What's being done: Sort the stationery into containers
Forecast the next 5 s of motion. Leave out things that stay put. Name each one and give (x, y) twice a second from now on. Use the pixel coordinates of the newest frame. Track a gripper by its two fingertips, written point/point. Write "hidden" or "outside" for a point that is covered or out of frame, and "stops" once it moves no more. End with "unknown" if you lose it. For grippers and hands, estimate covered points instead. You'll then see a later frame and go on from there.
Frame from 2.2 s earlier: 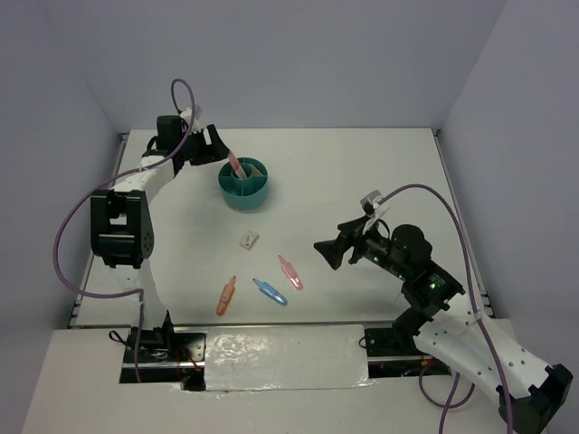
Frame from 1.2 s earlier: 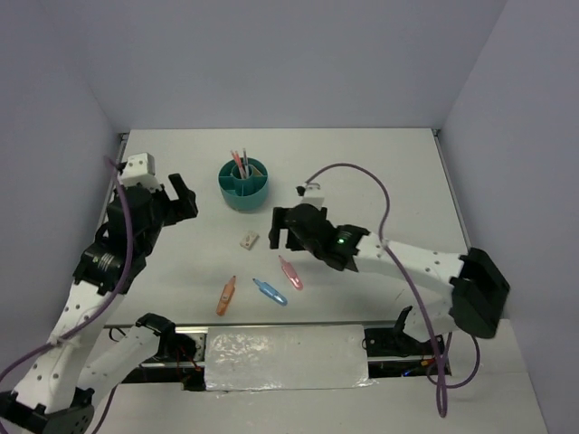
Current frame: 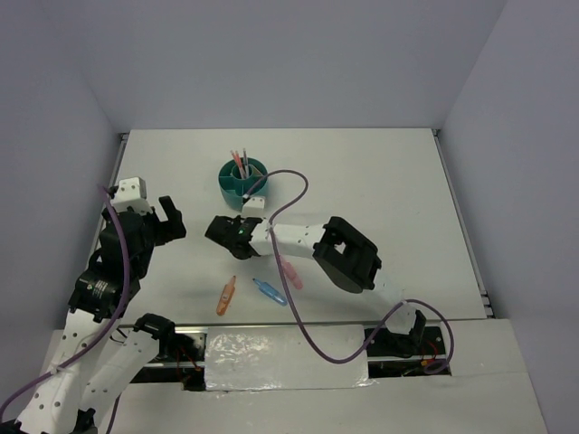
small white eraser: hidden hidden hidden hidden (237, 205) (234, 199) (231, 192) (228, 187) (227, 190) (227, 190) hidden
robot's left gripper: (144, 218)/(179, 211) (182, 218)/(212, 214) (237, 232)/(254, 226) (250, 230)/(254, 228) (238, 204)/(242, 202) (215, 177)/(219, 174) (222, 180)/(225, 177) (218, 185)/(230, 173) (201, 183)/(224, 169) (188, 234)/(215, 229) (202, 228)/(227, 226)
robot's right gripper: (249, 242)/(259, 243) (261, 254)/(270, 251) (251, 246)/(258, 240) (250, 247)/(257, 241) (253, 242)/(278, 227) (287, 232)/(314, 221) (291, 241)/(318, 230) (286, 248)/(312, 236) (286, 268)/(307, 258) (291, 282)/(305, 274) (292, 277)/(296, 274)

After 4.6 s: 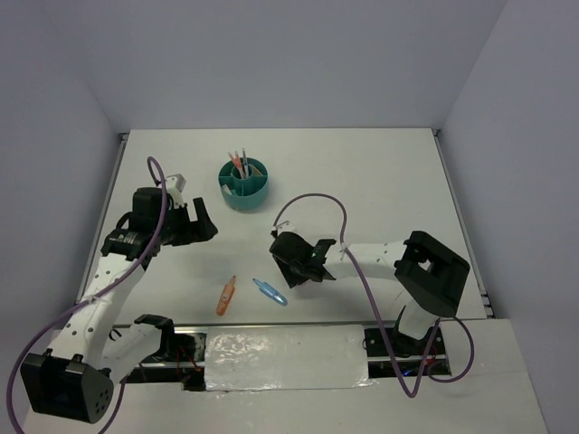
pink highlighter: hidden hidden (281, 262) (283, 252) (279, 244) (275, 238) (279, 235) (282, 239) (284, 240) (288, 232) (287, 225)
robot's left gripper: (187, 233)/(215, 229) (218, 228)/(241, 229) (273, 227)/(291, 237) (272, 223)/(288, 230) (281, 223)/(282, 224) (276, 211)/(277, 211) (281, 223)/(281, 223) (285, 223)/(285, 223) (288, 229)/(288, 229) (278, 218)/(293, 224) (296, 239)/(306, 236)
robot's right gripper: (290, 280)/(300, 274) (292, 275)/(298, 272) (282, 268)/(287, 263) (283, 258)/(289, 253) (280, 255)/(286, 251) (280, 270)/(306, 256) (283, 254)/(298, 252) (282, 248)/(289, 248) (275, 251)/(277, 250) (280, 244)/(282, 244) (275, 235)/(277, 234)

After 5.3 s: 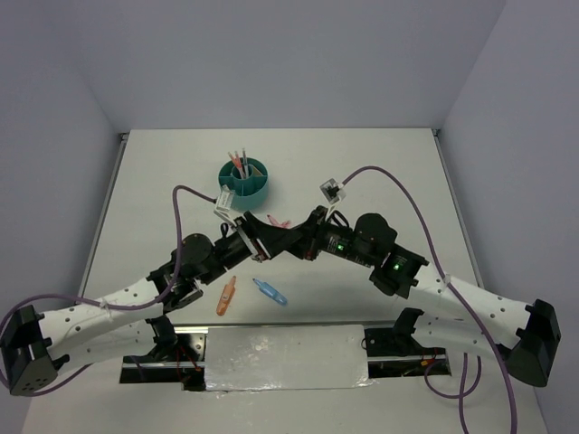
pink highlighter: (280, 226) (276, 229) (276, 232) (278, 233) (282, 239) (284, 239) (284, 237) (279, 228) (274, 213) (270, 203) hidden
robot's left gripper: (290, 232)/(300, 230) (275, 219)/(287, 221) (270, 215)/(277, 218) (276, 216)/(278, 218) (277, 220)/(279, 222) (278, 219)/(280, 220) (281, 218)/(282, 220) (277, 215)/(278, 217) (259, 203)/(260, 205) (257, 171)/(262, 172) (257, 164)/(261, 165)
robot's right gripper: (272, 239)/(274, 237) (276, 252)/(277, 250) (277, 255)/(278, 253) (278, 255)/(279, 253) (284, 259)/(284, 257) (284, 259)/(285, 256) (284, 258)/(285, 254) (265, 240)/(266, 237) (252, 236)/(254, 228) (288, 236)/(305, 216) (318, 247)/(338, 228)

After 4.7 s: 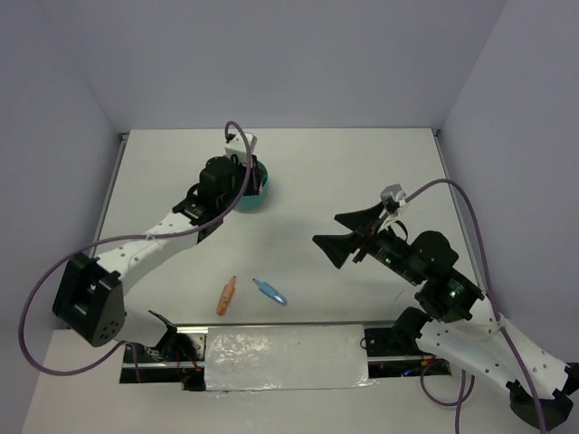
blue highlighter: (271, 292) (271, 292) (271, 292) (271, 292) hidden hidden (289, 241) (291, 242) (286, 240) (280, 239) (275, 238)
robot's left gripper: (258, 168)/(262, 169) (256, 162)/(260, 163) (242, 159)/(266, 166) (209, 149)/(239, 144) (182, 206)/(213, 200) (182, 219)/(213, 215) (258, 228)/(278, 231) (272, 217)/(291, 221) (290, 219)/(291, 220) (281, 218)/(282, 218) (267, 196)/(268, 196)
robot's right gripper: (313, 235)/(333, 216) (319, 252)/(338, 232) (312, 258)/(330, 238) (281, 282)/(300, 263) (268, 298)/(280, 281) (274, 293)/(278, 287) (283, 248)/(290, 244) (288, 249)/(296, 246) (283, 247)/(290, 243) (277, 251)/(283, 247) (277, 262)/(302, 249)

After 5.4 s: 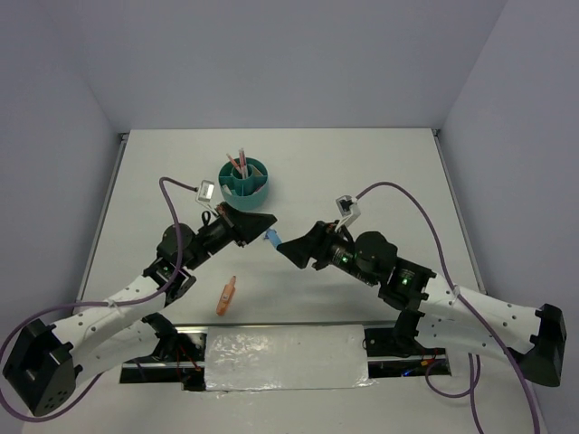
blue highlighter: (272, 237) (279, 238) (279, 238) hidden hidden hidden (265, 232) (258, 237) (262, 242) (257, 238) (249, 228)
robot's left gripper: (274, 216)/(274, 216) (283, 219)/(283, 219) (282, 222)/(286, 224) (273, 230)/(282, 233) (275, 232)/(286, 229) (273, 235)/(283, 226) (265, 227)/(274, 224) (261, 225)/(265, 226) (264, 227)/(266, 228) (271, 230)/(272, 232) (257, 222)/(257, 224)
robot's right gripper: (278, 246)/(293, 244) (273, 247)/(282, 246) (271, 248)/(273, 247) (270, 246)/(272, 244) (265, 249)/(268, 246) (264, 242)/(267, 239) (258, 252)/(260, 248) (261, 259)/(263, 256) (264, 261)/(266, 258) (263, 261)/(264, 258) (241, 242)/(243, 239)

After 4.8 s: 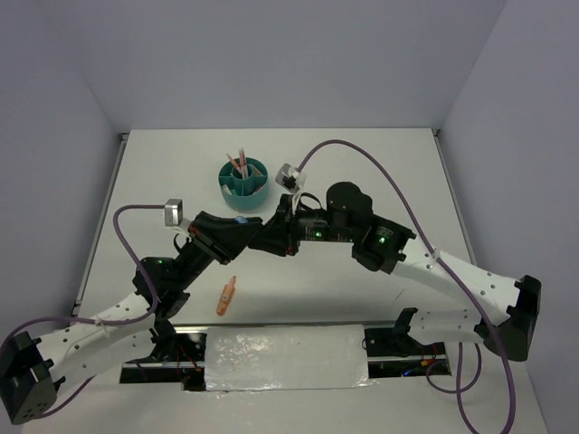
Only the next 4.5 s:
blue highlighter: (248, 229) (250, 227) hidden hidden hidden hidden (257, 188) stops
robot's left gripper: (264, 222)/(264, 225) (259, 219)/(261, 221) (253, 184)/(258, 185) (251, 166)/(256, 168) (257, 165)/(262, 168) (249, 162)/(261, 168) (195, 143)/(225, 134) (140, 233)/(172, 219) (131, 236)/(164, 220) (131, 236)/(164, 221)
robot's right gripper: (247, 242)/(249, 238) (242, 250)/(251, 228) (294, 238)/(314, 223) (304, 254)/(322, 236) (303, 259)/(319, 239) (302, 261)/(317, 240) (275, 257)/(301, 247) (215, 268)/(246, 268) (215, 288)/(244, 289) (234, 292)/(246, 292)

